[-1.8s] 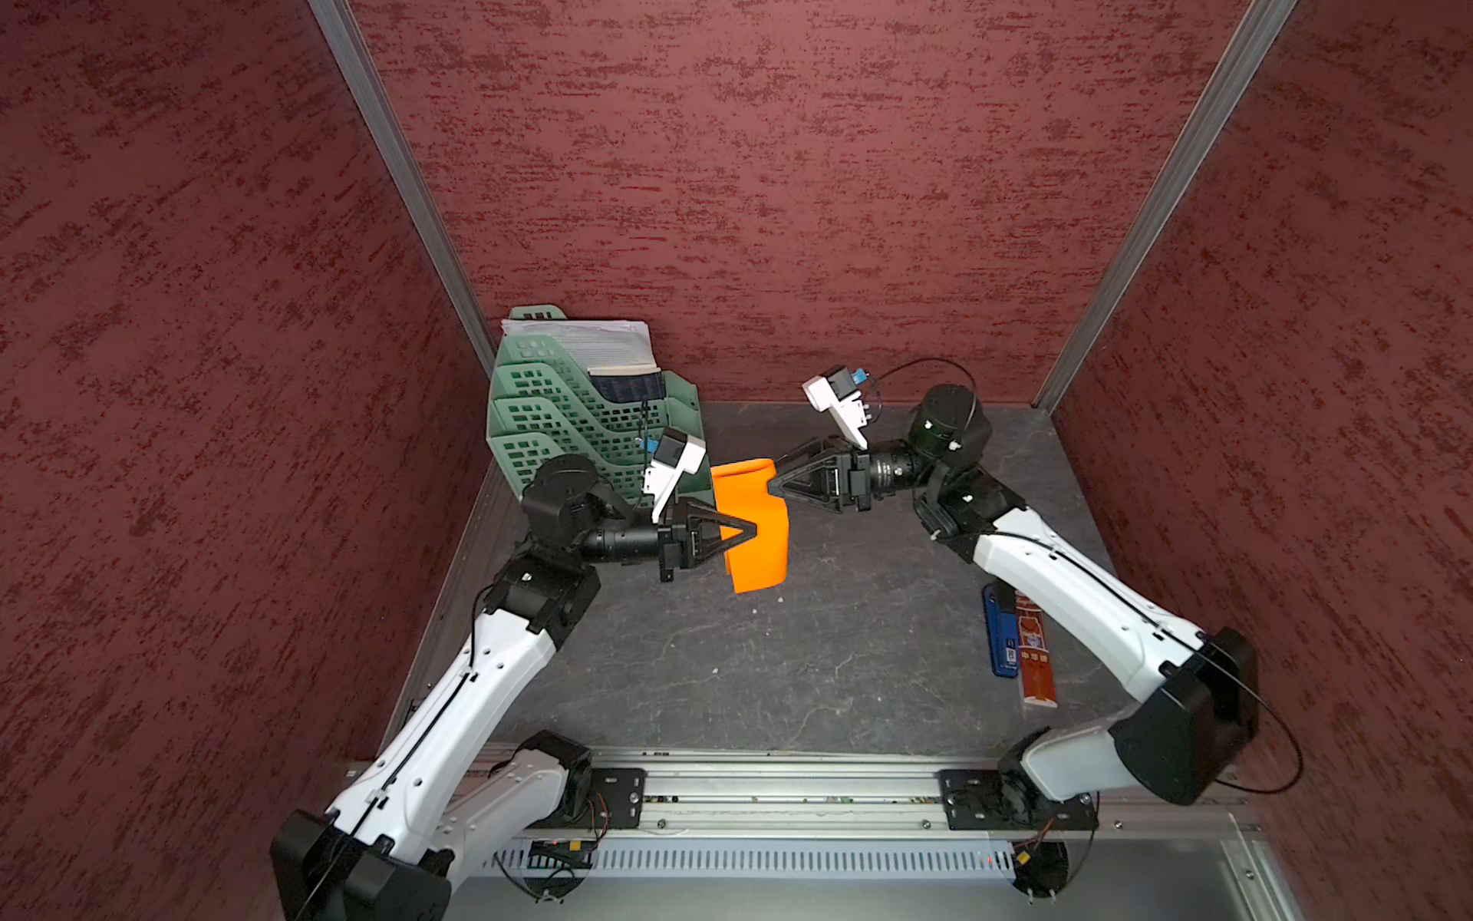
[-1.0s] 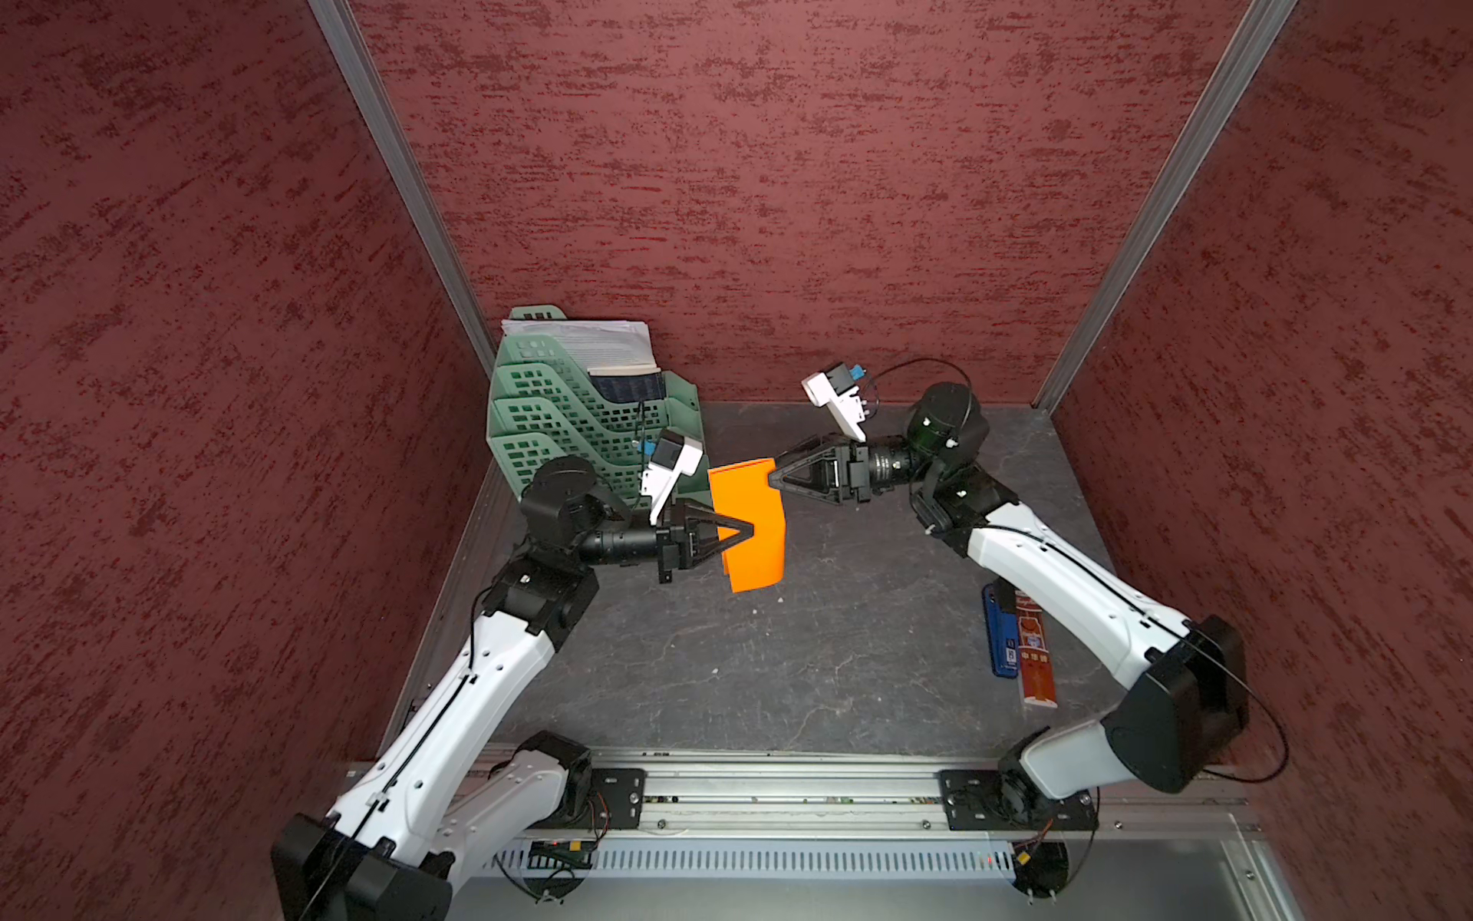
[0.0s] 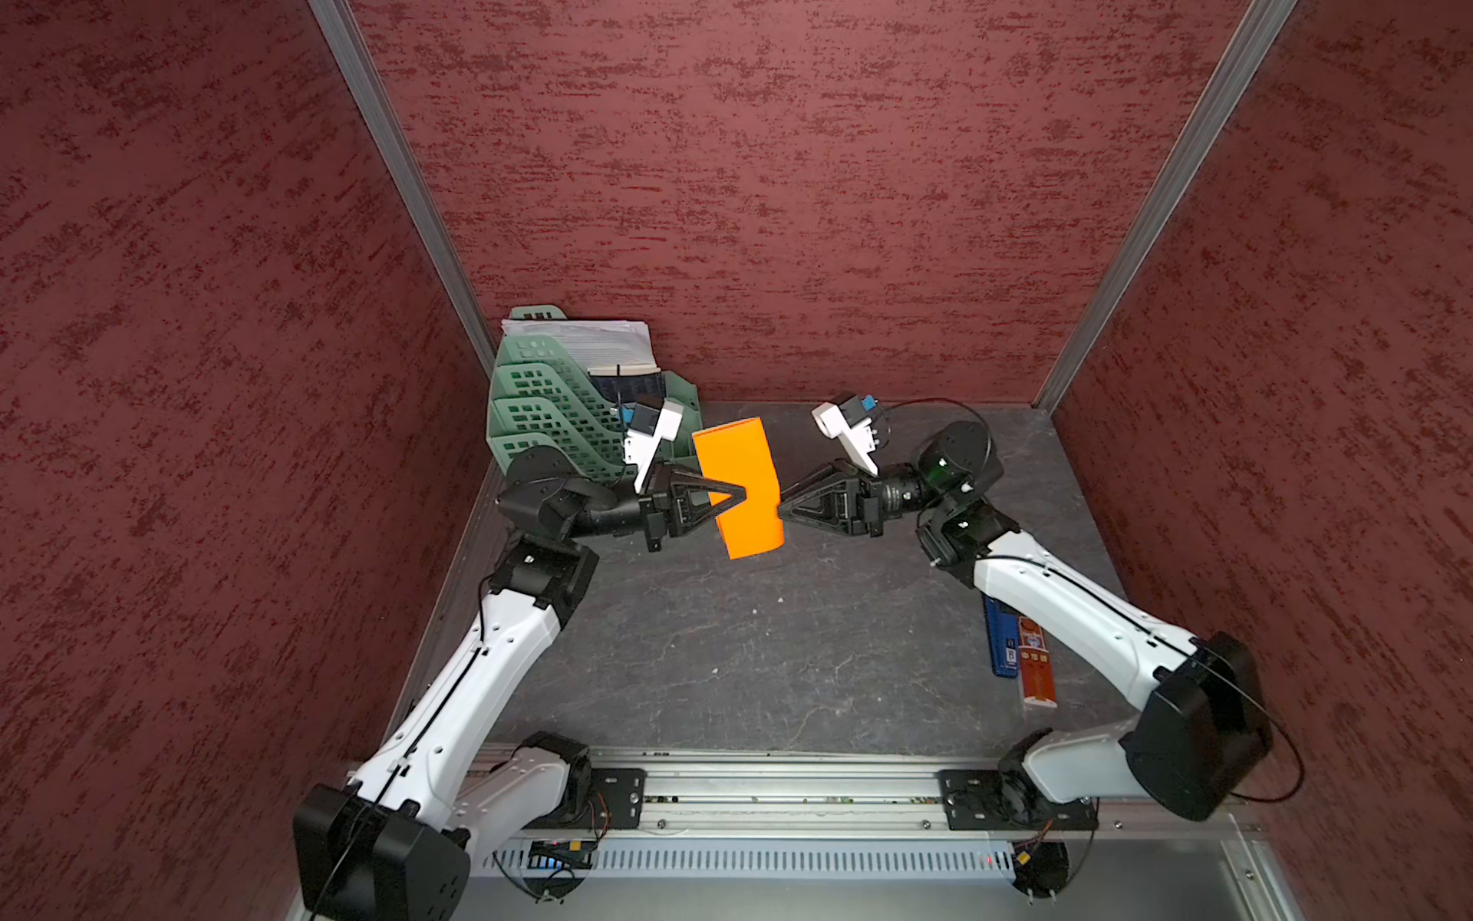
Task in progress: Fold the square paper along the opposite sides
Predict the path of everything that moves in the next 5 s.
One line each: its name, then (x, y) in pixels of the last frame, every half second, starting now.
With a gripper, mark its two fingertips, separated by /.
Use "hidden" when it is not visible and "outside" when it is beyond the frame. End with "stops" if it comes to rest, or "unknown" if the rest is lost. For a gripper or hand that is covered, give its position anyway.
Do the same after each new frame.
orange paper: (739, 488) (738, 488) (737, 488) (735, 488) (734, 489) (736, 494) (743, 505) (743, 509) (744, 516) (758, 563) (773, 599)
robot's left gripper: (743, 491)/(743, 492) (741, 495)/(741, 495) (740, 494)/(740, 495) (738, 493)/(738, 494) (738, 494)/(738, 495) (739, 498)/(739, 498) (746, 510)/(746, 510) (747, 516)/(747, 516) (745, 514)/(747, 521) (728, 527)/(739, 534) (769, 591)/(773, 592)
robot's right gripper: (779, 509)/(773, 503) (781, 515)/(770, 503) (780, 525)/(766, 512) (775, 536)/(767, 529) (772, 540)/(771, 540) (781, 541)/(767, 522) (771, 525)/(765, 517) (766, 519)/(766, 518) (762, 518)/(762, 517) (770, 574)/(770, 574) (782, 608)/(782, 608)

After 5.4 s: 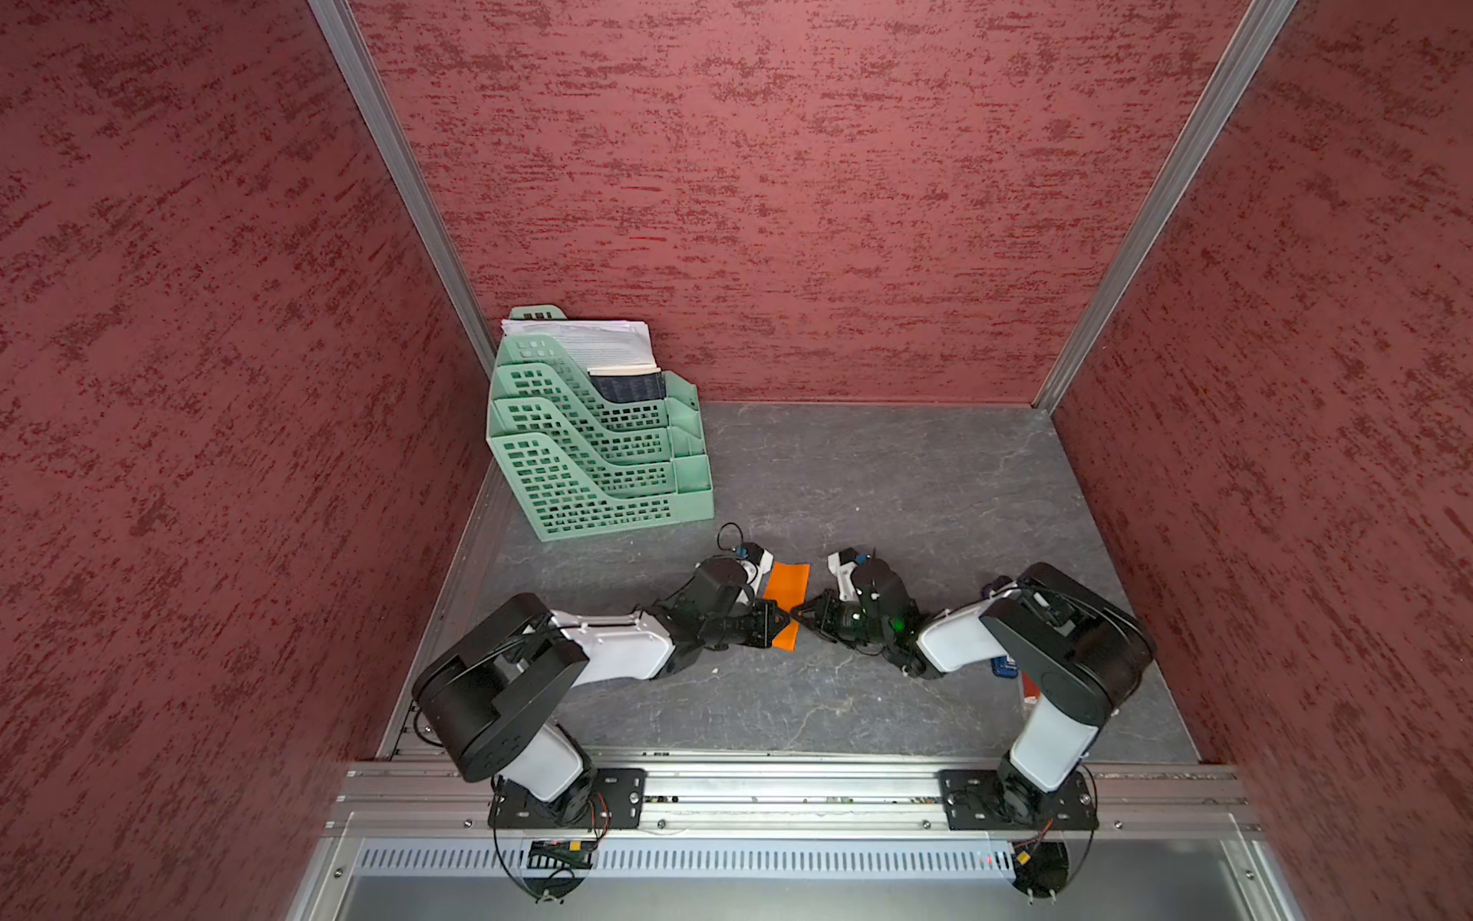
robot's right gripper: (793, 613)/(793, 613) (790, 607)/(790, 607) (792, 608)/(795, 610) (796, 599)/(812, 613) (803, 582)/(803, 582) (797, 596)/(797, 596) (806, 598)/(807, 598) (806, 597)/(807, 597) (813, 592)/(814, 592) (823, 581)/(824, 581) (843, 570)/(843, 570)

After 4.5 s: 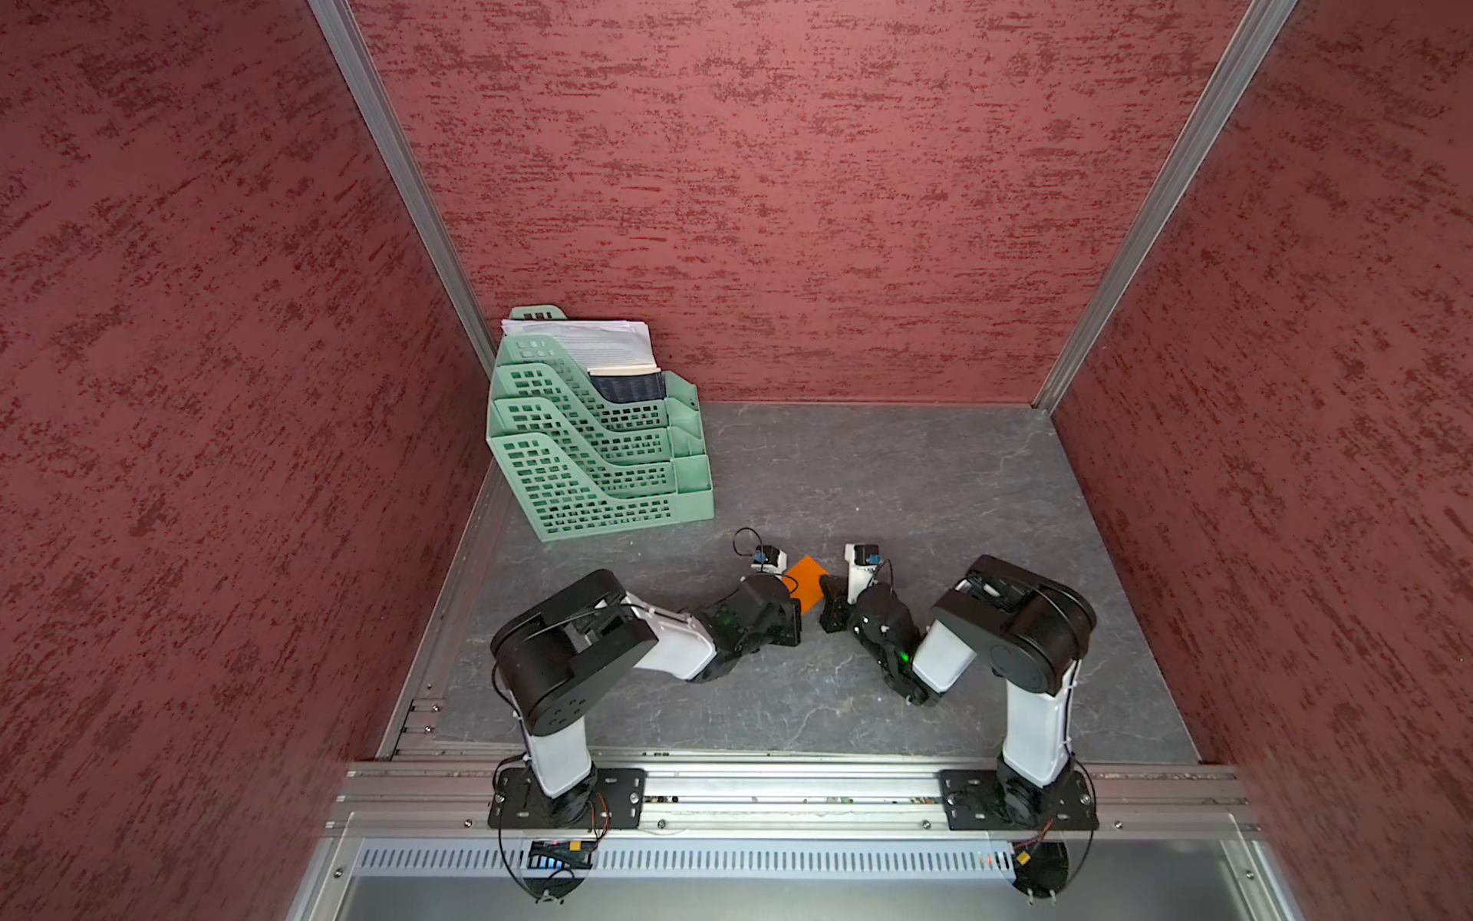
orange paper: (792, 594) (790, 594) (787, 594) (778, 603) (776, 592) (768, 595) (765, 597) (766, 599) (766, 599) (755, 606) (755, 606)
robot's left gripper: (796, 611)/(796, 611) (793, 611)/(794, 611) (788, 613)/(789, 613) (782, 588)/(783, 587) (791, 573)/(792, 573) (779, 579)/(780, 579) (777, 580)/(777, 580) (776, 580)/(776, 580) (776, 580)/(776, 580) (769, 590)/(777, 588) (783, 554)/(798, 551)
robot's right gripper: (825, 579)/(825, 579) (844, 569)/(844, 569) (812, 593)/(812, 593) (808, 591)/(808, 591) (803, 594)/(804, 594) (773, 606)/(774, 606) (757, 609)/(757, 609) (746, 627)/(746, 626) (731, 641)/(732, 641) (778, 580)/(778, 580) (800, 597)/(800, 597)

